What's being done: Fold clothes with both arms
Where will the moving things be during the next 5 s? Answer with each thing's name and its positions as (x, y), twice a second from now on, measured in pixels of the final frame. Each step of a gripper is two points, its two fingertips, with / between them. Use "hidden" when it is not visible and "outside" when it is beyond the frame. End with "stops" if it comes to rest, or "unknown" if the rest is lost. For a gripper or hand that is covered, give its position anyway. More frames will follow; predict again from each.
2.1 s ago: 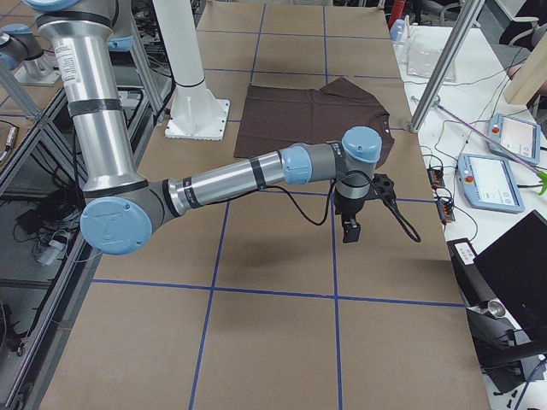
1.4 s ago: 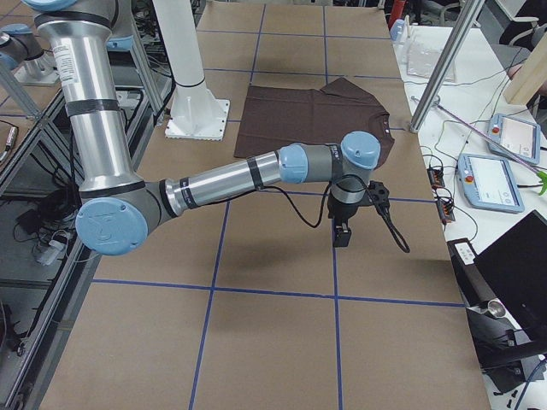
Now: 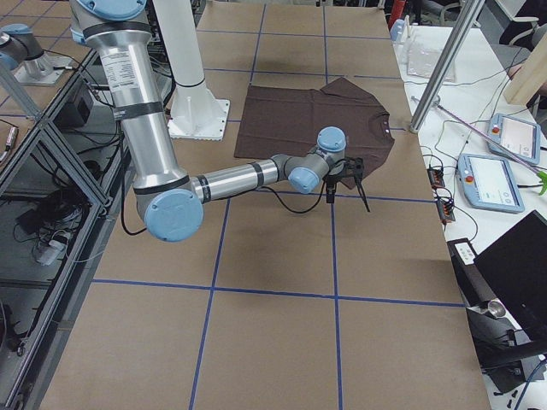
robot's left gripper: (323, 3)/(317, 7) (321, 3)/(315, 8) (320, 5)/(314, 8) (319, 5)/(314, 8) (318, 5)/(313, 8) (317, 6)/(312, 8) (315, 5)/(310, 8) (314, 4)/(309, 6) (318, 3)/(313, 5) (326, 19)/(323, 21) (331, 59)/(332, 64)
robot's right gripper: (333, 180)/(331, 200) (346, 172)/(343, 191) (352, 177)/(349, 193) (351, 183)/(349, 192) (351, 181)/(349, 191) (351, 181)/(351, 184) (351, 159)/(351, 159) (352, 140)/(352, 140) (356, 125)/(353, 134) (351, 108)/(345, 125) (343, 117)/(338, 137)

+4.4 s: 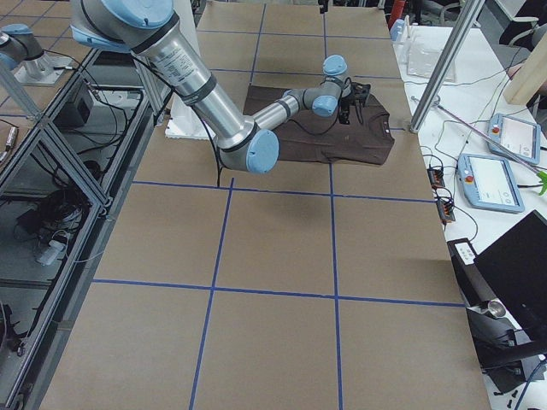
robot's left gripper: (325, 14)/(322, 16) (330, 55)/(331, 60) (338, 69)/(340, 76) (341, 74)/(343, 80) (339, 77)/(340, 83) (340, 79)/(341, 82) (342, 80)/(342, 80) (342, 83)/(342, 83) (340, 100)/(341, 100) (337, 104)/(338, 106) (313, 94)/(318, 96)
robot's right gripper: (353, 107)/(347, 124) (343, 116)/(338, 136) (344, 122)/(339, 142) (344, 125)/(339, 145) (344, 127)/(339, 147) (343, 129)/(339, 149) (342, 132)/(338, 151) (341, 134)/(337, 153) (339, 137)/(334, 156) (336, 129)/(331, 149) (290, 118)/(281, 136)

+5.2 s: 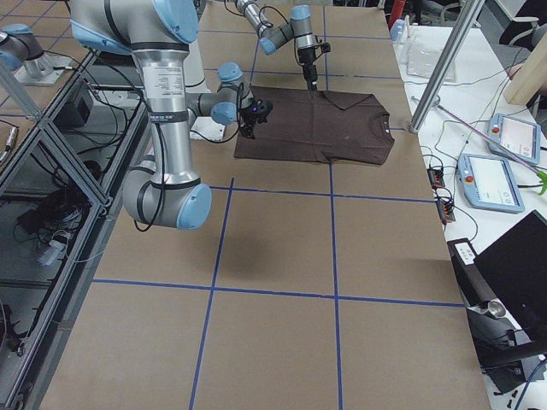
robot's left gripper: (311, 90)/(315, 91) (313, 88)/(317, 89) (313, 88)/(317, 89) (314, 87)/(318, 88) (316, 86)/(320, 87) (316, 85)/(320, 86) (306, 78)/(310, 80) (273, 76)/(277, 80) (257, 81)/(260, 86) (249, 85)/(252, 90) (249, 86)/(251, 91)
robot's right gripper: (265, 123)/(254, 138) (243, 135)/(231, 148) (241, 146)/(229, 156) (240, 149)/(232, 156) (241, 152)/(234, 158) (238, 156)/(238, 156) (241, 153)/(240, 153) (244, 148)/(243, 148) stops

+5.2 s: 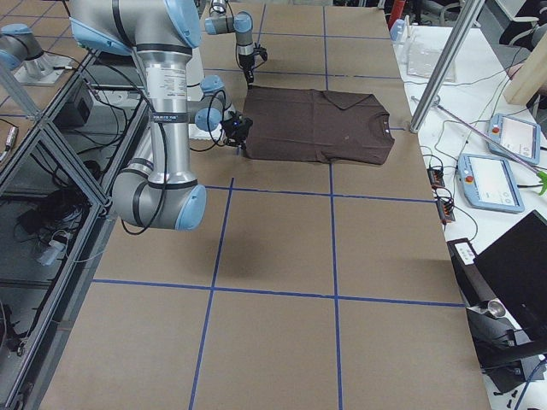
dark brown T-shirt: (313, 126) (311, 124) (315, 125) (319, 126) (323, 127) (329, 127) (335, 127) stops
robot's left gripper: (250, 88)/(250, 90) (246, 85)/(246, 85) (237, 76)/(237, 76) (263, 76)/(264, 76) (312, 77)/(312, 77) (342, 81)/(342, 81) (353, 86)/(353, 86) (353, 88)/(354, 89) (350, 82)/(353, 85) (344, 79)/(346, 81) (342, 78)/(345, 80)
robot's right gripper: (244, 149)/(244, 150) (238, 145)/(238, 145) (225, 141)/(225, 142) (258, 128)/(258, 129) (307, 132)/(307, 132) (350, 153)/(349, 153) (363, 161)/(363, 161) (366, 157)/(365, 158) (366, 139)/(358, 150) (333, 137)/(320, 152) (310, 145)/(296, 160)

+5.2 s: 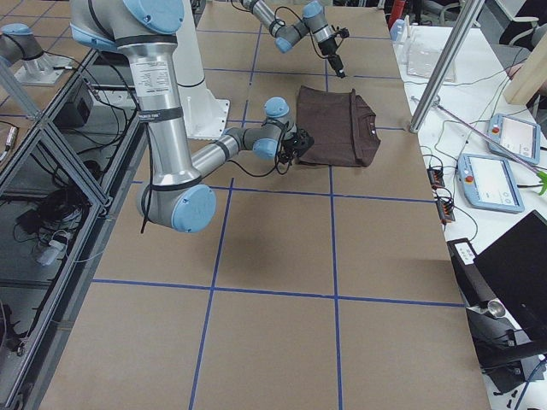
dark brown T-shirt: (335, 127) (335, 127) (335, 127) (335, 127) (323, 131) (306, 137) (288, 143) (283, 144) (278, 146) stops
robot's left gripper: (340, 77)/(343, 78) (339, 75)/(342, 76) (338, 75)/(342, 76) (338, 75)/(341, 76) (338, 75)/(341, 76) (330, 75)/(333, 76) (317, 79)/(321, 78) (292, 78)/(296, 77) (275, 88)/(279, 90) (270, 93)/(274, 96) (270, 94)/(274, 97)
robot's right gripper: (304, 150)/(290, 164) (301, 149)/(288, 163) (305, 154)/(294, 165) (303, 159)/(301, 161) (298, 156)/(297, 156) (272, 145)/(271, 146) (238, 137)/(237, 137) (231, 123)/(225, 130) (267, 111)/(252, 128) (283, 115)/(269, 133) (285, 114)/(271, 132)

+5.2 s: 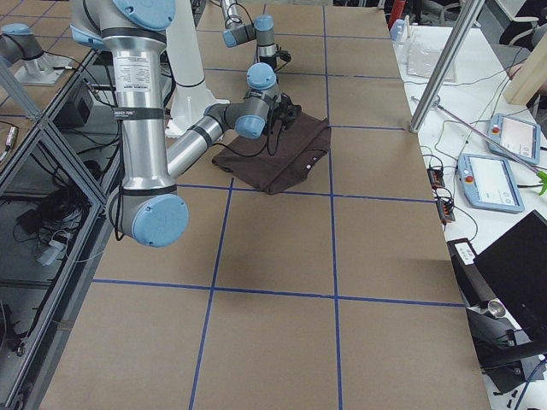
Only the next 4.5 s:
dark brown T-shirt: (275, 146) (275, 146) (275, 146) (279, 143) (303, 134) (312, 132) (318, 132) stops
robot's left gripper: (271, 95)/(274, 97) (275, 98)/(277, 100) (278, 100)/(280, 102) (291, 95)/(291, 95) (334, 93)/(334, 93) (359, 98)/(359, 98) (361, 96)/(365, 99) (354, 84)/(360, 86) (352, 78)/(357, 80) (352, 78)/(357, 80)
robot's right gripper: (285, 114)/(272, 133) (286, 115)/(272, 133) (287, 116)/(273, 134) (287, 117)/(274, 135) (294, 113)/(281, 131) (300, 112)/(287, 130) (294, 118)/(285, 134) (278, 127)/(274, 140) (274, 131)/(273, 142) (274, 132)/(274, 143)

